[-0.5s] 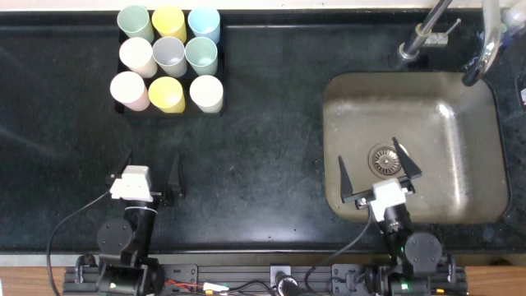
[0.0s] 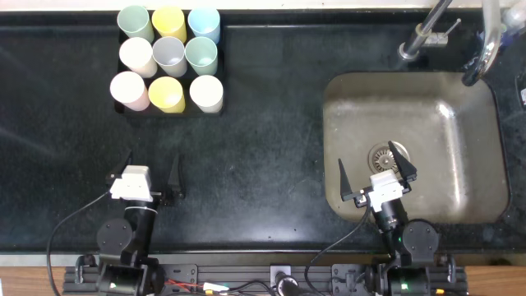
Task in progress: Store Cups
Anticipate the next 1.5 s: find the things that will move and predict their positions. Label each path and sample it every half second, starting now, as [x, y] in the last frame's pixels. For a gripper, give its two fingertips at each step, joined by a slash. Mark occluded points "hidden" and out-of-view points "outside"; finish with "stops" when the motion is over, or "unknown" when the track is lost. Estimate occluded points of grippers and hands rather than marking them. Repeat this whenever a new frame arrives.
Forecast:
right gripper: [339, 159]/[390, 141] [350, 154]/[402, 142] [358, 150]/[412, 143] [359, 150]/[412, 143]

